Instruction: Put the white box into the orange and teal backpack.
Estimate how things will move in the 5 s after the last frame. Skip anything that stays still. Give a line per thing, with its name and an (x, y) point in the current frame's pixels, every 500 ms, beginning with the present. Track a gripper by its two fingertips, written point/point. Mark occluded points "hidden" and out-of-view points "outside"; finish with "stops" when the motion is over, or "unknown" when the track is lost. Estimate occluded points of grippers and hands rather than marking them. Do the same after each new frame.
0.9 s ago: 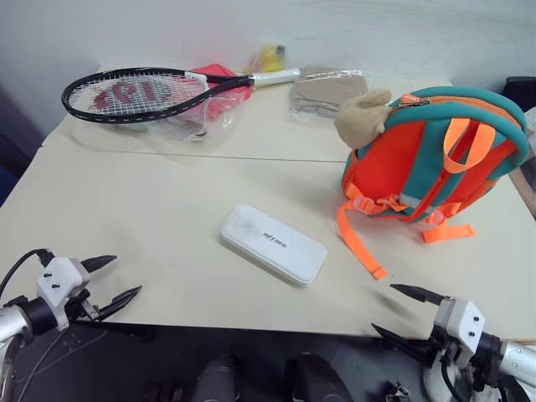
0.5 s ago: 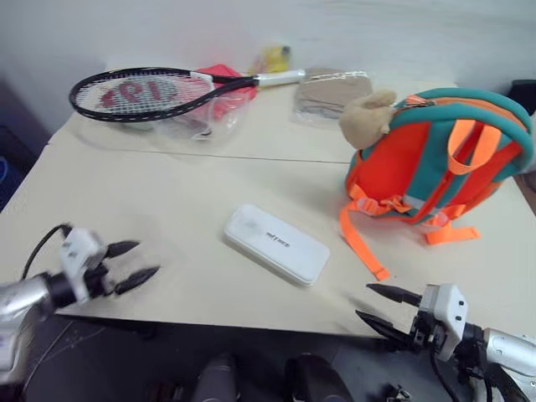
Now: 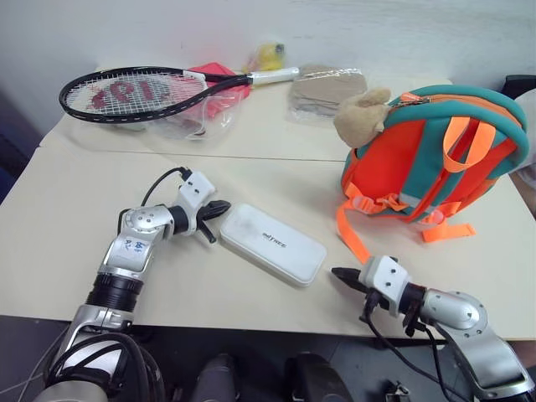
white box: (275, 245) (282, 245) (286, 246) (283, 247) (278, 248) (268, 249) (238, 243) (213, 220) (195, 187) (176, 154) (189, 192)
orange and teal backpack: (435, 157) (435, 157) (435, 157) (435, 157) (435, 157) (435, 157) (435, 157) (413, 167) (377, 184) (340, 201) (346, 206)
beige plush zipper charm: (363, 120) (363, 120) (363, 120) (363, 120) (363, 120) (363, 120) (363, 120) (337, 136) (293, 164) (249, 191) (268, 240)
left gripper: (230, 203)/(230, 206) (230, 234)/(230, 237) (214, 243)/(213, 246) (228, 241)/(223, 248) (256, 244)/(247, 252) (256, 251)/(249, 255) (226, 253)/(220, 255) (204, 234)/(199, 237) (186, 207)/(180, 210) (168, 180)/(162, 183) (177, 214)/(170, 212)
right gripper: (332, 269)/(331, 271) (335, 248)/(335, 251) (338, 242)/(338, 246) (335, 243)/(335, 247) (329, 248)/(329, 252) (349, 249)/(346, 253) (436, 193)/(407, 212) (416, 187)/(377, 206) (380, 204)/(351, 225) (345, 221)/(324, 245) (338, 226)/(319, 245)

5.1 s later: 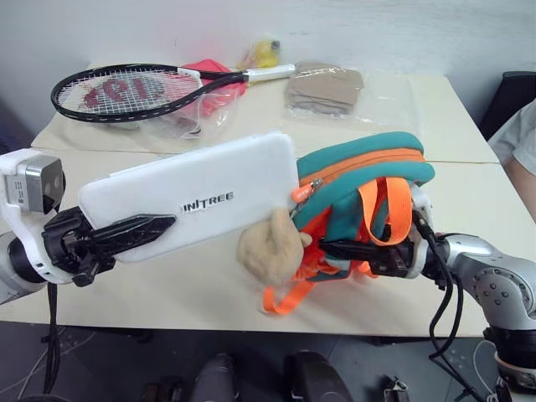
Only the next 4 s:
white box: (190, 198) (188, 219) (244, 178) (305, 182) hidden hidden hidden hidden hidden
orange and teal backpack: (348, 206) (337, 199) (344, 193) (346, 199) (342, 203) (341, 203) (338, 200) (338, 197) (336, 193)
beige plush zipper charm: (271, 249) (257, 229) (273, 212) (261, 210) (260, 219) (262, 215) (258, 208) (253, 233) (249, 249)
left gripper: (177, 219)/(170, 216) (175, 234)/(171, 219) (234, 193)/(231, 176) (300, 188)/(297, 170) (214, 195)/(207, 152) (256, 233)/(251, 186) (253, 214)/(248, 194) (252, 239)/(247, 223) (248, 260)/(244, 240)
right gripper: (337, 226)/(318, 245) (330, 219)/(311, 238) (327, 215)/(307, 235) (324, 223)/(304, 244) (320, 226)/(301, 245) (319, 226)/(300, 246) (317, 222)/(298, 241) (318, 215)/(299, 233) (323, 209)/(303, 227)

